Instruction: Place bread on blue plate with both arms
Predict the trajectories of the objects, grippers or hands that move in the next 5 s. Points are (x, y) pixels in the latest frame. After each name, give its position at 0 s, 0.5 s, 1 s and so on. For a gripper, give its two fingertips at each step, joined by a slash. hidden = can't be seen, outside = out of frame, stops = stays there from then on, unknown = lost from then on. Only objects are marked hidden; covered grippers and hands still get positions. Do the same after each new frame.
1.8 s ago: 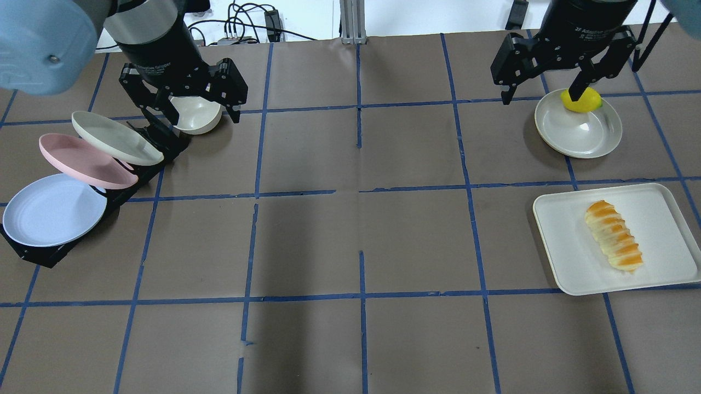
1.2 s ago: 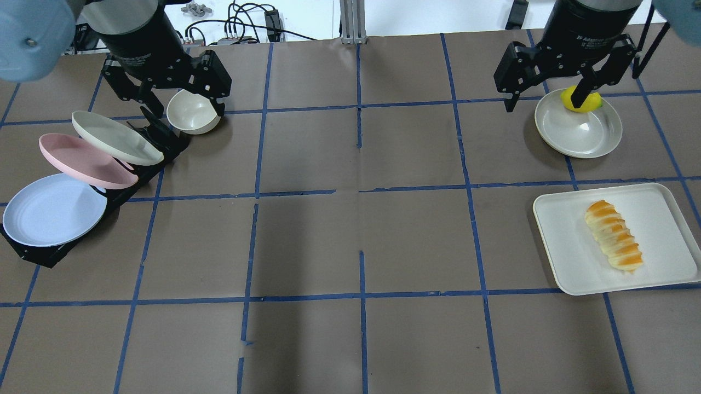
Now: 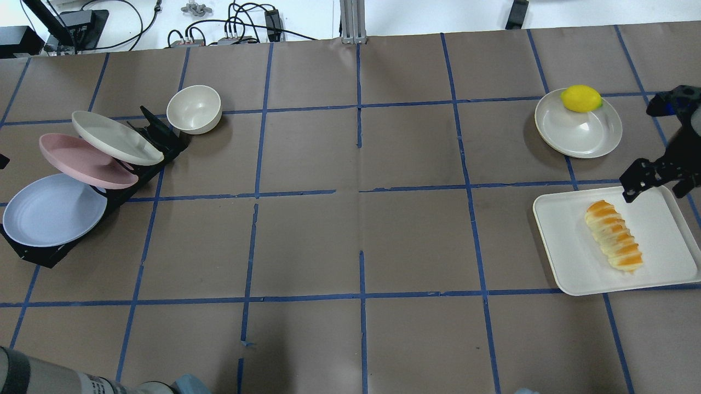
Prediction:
blue plate: (54, 209) (54, 209) (54, 209) (54, 209) (50, 206) (32, 194) (14, 181) (21, 148) (92, 108) (213, 96) (303, 116)
striped bread roll: (613, 235) (613, 235) (613, 235) (613, 235) (614, 235) (620, 232) (625, 230) (647, 222) (681, 203) (691, 182) (642, 178)
robot's left gripper: outside/(4, 165) outside/(7, 180) (11, 189)/(30, 190) (26, 197)/(37, 198) (28, 196)/(33, 196) (17, 187)/(18, 187) outside outside (37, 75)/(39, 75) (173, 70)/(175, 70) (278, 90)/(280, 90)
robot's right gripper: (627, 197)/(674, 193) (603, 237)/(645, 237) (601, 240)/(638, 237) (598, 238)/(632, 232) (597, 238)/(630, 232) (603, 240)/(625, 236) (613, 237)/(620, 236) (639, 224)/(646, 222) (683, 211)/(690, 209) outside (632, 179)/(639, 179)

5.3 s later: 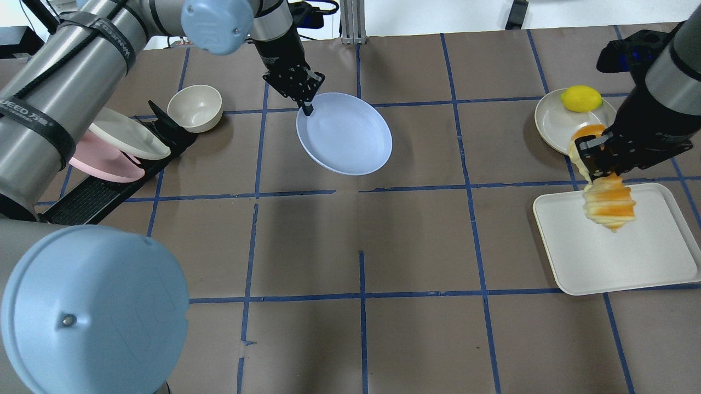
blue plate: (344, 134) (359, 160) (370, 179) (372, 184) stops
striped bread roll: (601, 177) (541, 168) (497, 161) (481, 158) (440, 161) (398, 166) (382, 171) (382, 175) (376, 178) (370, 181) (365, 184)
robot's left gripper: (306, 110)/(308, 110) (322, 142)/(323, 142) (337, 161)/(339, 161) (323, 151)/(341, 155) (262, 123)/(301, 128) (197, 95)/(245, 105) (174, 86)/(226, 97) (161, 101)/(214, 103) (157, 117)/(211, 119) (152, 116)/(207, 119) (151, 115)/(207, 116)
robot's right gripper: (595, 180)/(602, 179) (531, 172)/(537, 172) (487, 163)/(493, 162) (477, 160)/(483, 160) (436, 162)/(441, 162) (396, 164)/(401, 164) (380, 168)/(385, 168) (380, 173)/(385, 173) (371, 181)/(384, 180) (355, 177)/(393, 178) (362, 156)/(403, 159)

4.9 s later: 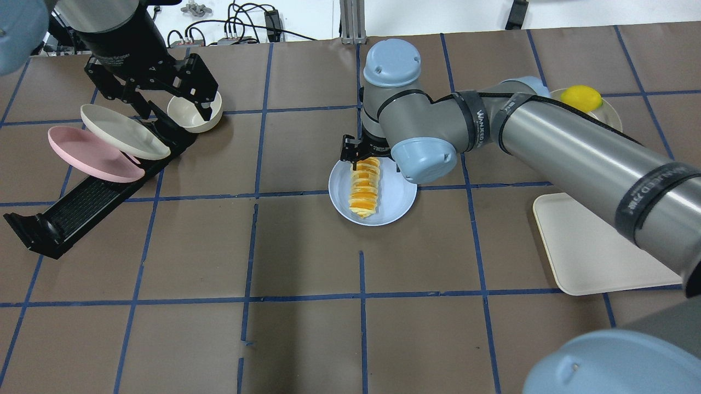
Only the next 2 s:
robot's right gripper: (357, 165)/(397, 168) (405, 113)/(450, 118) (458, 84)/(508, 89) (497, 111)/(556, 115) (506, 138)/(570, 142)

